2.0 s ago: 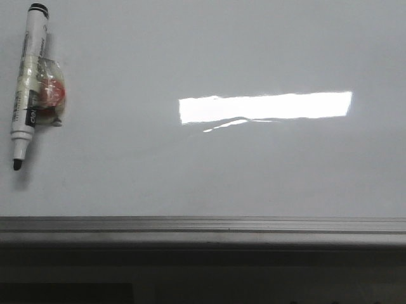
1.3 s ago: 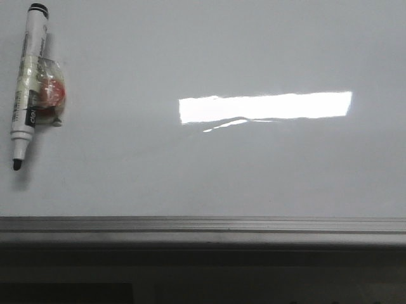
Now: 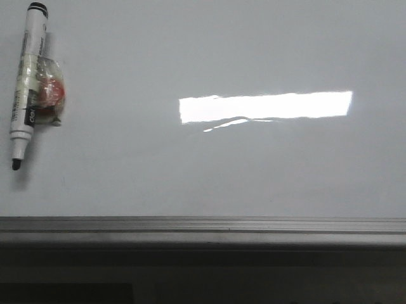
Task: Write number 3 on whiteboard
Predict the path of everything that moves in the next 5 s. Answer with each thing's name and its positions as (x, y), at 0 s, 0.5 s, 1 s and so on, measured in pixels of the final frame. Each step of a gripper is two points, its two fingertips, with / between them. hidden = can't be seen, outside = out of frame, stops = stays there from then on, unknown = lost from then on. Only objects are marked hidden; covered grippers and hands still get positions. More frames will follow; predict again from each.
white marker with taped red magnet: (30, 87) (30, 87) (30, 87) (30, 87) (30, 87) (30, 87) (52, 89) (77, 91) (104, 93) (125, 94) (133, 76)
left gripper: outside outside outside outside outside (60, 122)/(0, 143) (56, 134)/(31, 143) (73, 139)/(55, 133) (94, 143)/(77, 122) (110, 146)/(95, 112) (104, 142)/(86, 101)
right gripper: outside outside outside outside outside outside outside outside outside (121, 65)/(179, 58) (128, 71)/(159, 68)

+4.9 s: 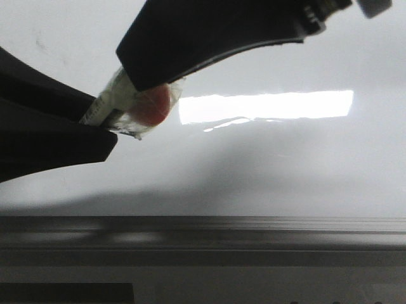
white marker with taped red magnet: (124, 91) (166, 16) (207, 3) (226, 0) (240, 0) (241, 32) (174, 84) (145, 46) (122, 44) (112, 39) (80, 59)
left gripper: (110, 146)/(94, 111) (80, 126)/(56, 61) (37, 73)/(14, 10) (29, 62)/(5, 0) (29, 61)/(5, 0) (29, 61)/(5, 0) (29, 61)/(5, 0) (85, 135)/(58, 70) (105, 125)/(81, 87) (109, 120)/(86, 92) (87, 132)/(69, 126)
right gripper: (128, 71)/(159, 68) outside outside outside outside (249, 9)/(268, 9) (173, 65)/(198, 62) (157, 14)/(185, 14) (138, 8)/(166, 9) (114, 2)/(176, 3) outside

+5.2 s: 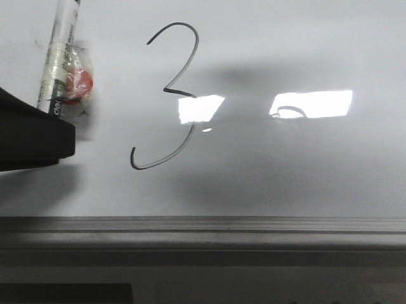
white marker with taped red magnet: (59, 74) (54, 89) (54, 91) stops
left gripper: (74, 141)/(57, 148) (71, 150)/(55, 157) (77, 132)/(43, 153) outside outside outside outside outside outside outside outside

